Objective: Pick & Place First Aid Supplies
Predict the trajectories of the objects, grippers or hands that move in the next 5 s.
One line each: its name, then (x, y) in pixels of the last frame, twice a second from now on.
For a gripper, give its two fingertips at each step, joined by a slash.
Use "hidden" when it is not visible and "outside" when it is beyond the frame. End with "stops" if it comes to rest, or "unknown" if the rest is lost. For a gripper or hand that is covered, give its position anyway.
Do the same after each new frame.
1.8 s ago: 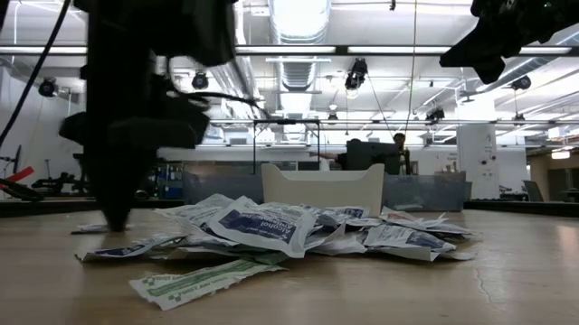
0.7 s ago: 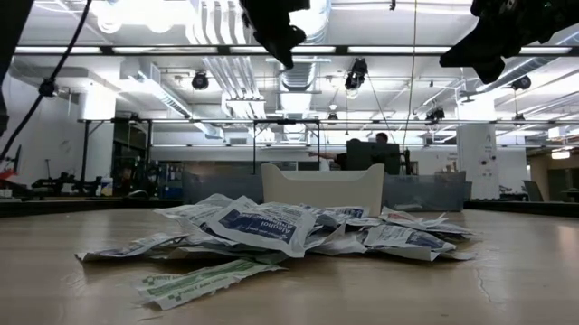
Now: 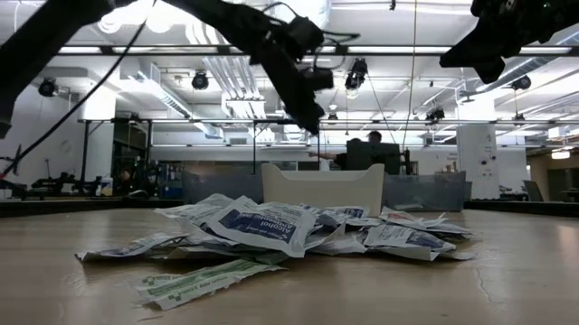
robot's left gripper: (316, 130)/(316, 130) (323, 170)/(323, 170) (319, 182)/(319, 182) (319, 181)/(320, 182) (299, 123)/(303, 123) (284, 107)/(293, 103) (234, 127)/(247, 122) (215, 142)/(226, 133) (166, 201)/(175, 193) (214, 187)/(227, 172) (203, 187)/(218, 172)

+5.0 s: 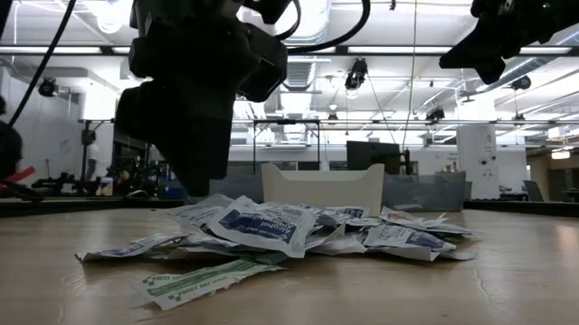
blue and white wipe packet: (201, 215) (200, 216) (199, 218) (210, 223) (231, 137) (187, 185) (159, 215) (158, 218) (168, 216) (178, 221) (185, 226)
alcohol antiseptic pad packet: (261, 227) (264, 227) (266, 227) (270, 232) (278, 221) (275, 239) (273, 246) (273, 246) (277, 246) (298, 248) (315, 249)
blue and white wipe packet: (285, 215) (285, 215) (285, 215) (282, 209) (303, 147) (308, 198) (309, 218) (309, 218) (311, 218) (316, 218) (321, 218)
curled blue and white packet: (129, 249) (129, 249) (129, 249) (131, 249) (128, 248) (124, 249) (115, 250) (114, 250) (115, 250) (120, 252) (124, 255)
green and white wrapped bandages: (206, 281) (207, 281) (207, 281) (215, 281) (215, 279) (210, 281) (208, 282) (208, 282) (215, 283) (249, 289) (276, 294)
robot's left gripper: (203, 189)/(218, 174) (208, 205)/(223, 192) (218, 209)/(230, 198) (226, 202)/(227, 202) (230, 108)/(230, 108) (200, 148)/(200, 148) (161, 196)/(161, 196) (159, 199)/(159, 199) (173, 195)/(173, 195) (181, 205)/(181, 205) (181, 207)/(189, 202)

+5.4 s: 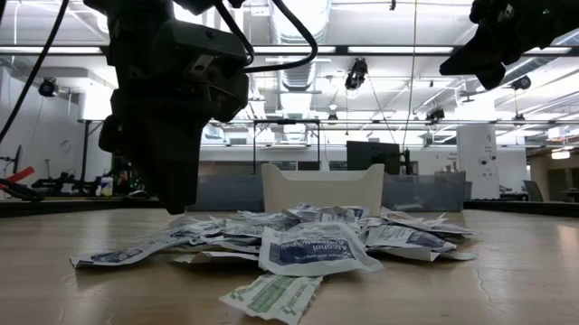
blue and white wipe packet: (185, 231) (185, 231) (185, 231) (184, 233) (184, 234) (185, 234) (202, 227) stops
robot's left gripper: (182, 207)/(191, 201) (172, 215)/(181, 211) (189, 216)/(199, 211) (185, 216)/(193, 212) (189, 214)/(189, 214) (187, 216)/(187, 216) (216, 195)/(216, 195) (223, 159)/(223, 159) (225, 146)/(225, 146) (191, 198)/(203, 192) (191, 217)/(204, 212)

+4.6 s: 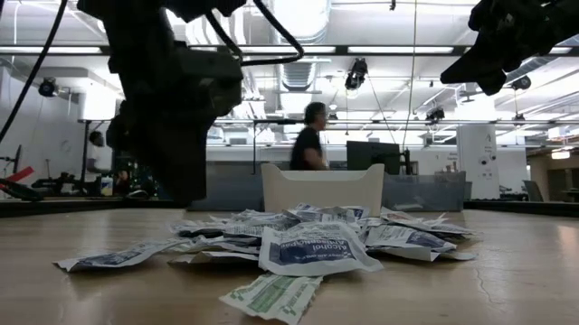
blue and white wipe packet: (201, 229) (201, 229) (201, 230) (197, 220) (195, 229) (194, 231) (194, 231) (190, 228) (180, 222) (169, 215) (163, 217)
robot's left gripper: (191, 201)/(203, 196) (191, 217)/(203, 212) (183, 239)/(195, 237) (190, 232)/(190, 232) (193, 213)/(193, 213) (189, 208)/(189, 208) (182, 211)/(195, 205) (162, 222)/(175, 219) (158, 233)/(166, 231) (148, 239)/(148, 239) (132, 208)/(132, 208)

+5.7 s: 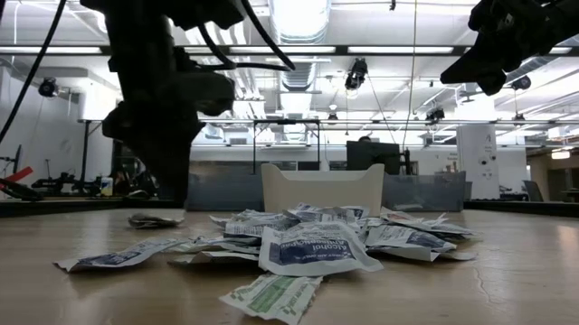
blue and white wipe packet: (156, 221) (156, 221) (156, 222) (157, 224) (159, 225) (181, 224) (193, 216) (182, 218) (167, 229) (174, 229) (180, 229)
robot's left gripper: (185, 198)/(185, 197) (181, 199)/(199, 197) (170, 212)/(192, 210) (155, 242)/(173, 242) (148, 269)/(156, 271) (184, 249)/(184, 249) (212, 210)/(212, 210) (179, 228)/(179, 228) (176, 237)/(177, 237) (180, 237)/(185, 234) (188, 238)/(189, 237)

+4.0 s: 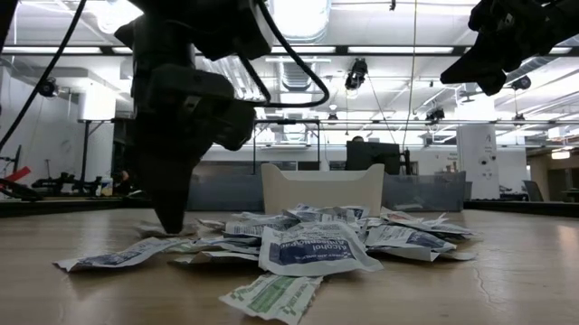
blue and white wipe packet: (167, 229) (174, 229) (180, 229) (188, 228) (178, 219) (191, 197) (226, 171) (327, 92) (308, 117) (295, 135) hidden
robot's left gripper: (176, 237)/(177, 237) (180, 237)/(185, 234) (188, 238)/(189, 237) (201, 230)/(202, 230) (188, 221)/(189, 220) (182, 206)/(182, 204) (248, 156)/(248, 156) (330, 89)/(330, 89) (294, 120)/(294, 120) (308, 146)/(308, 146) (305, 187)/(305, 187)
robot's right gripper: (441, 80)/(440, 82) (441, 83)/(441, 85) (441, 85)/(441, 87) (441, 85)/(441, 87) (441, 86)/(441, 87) (441, 86)/(441, 88) (441, 85)/(441, 87) (441, 86)/(441, 87) (440, 89)/(440, 90) stops

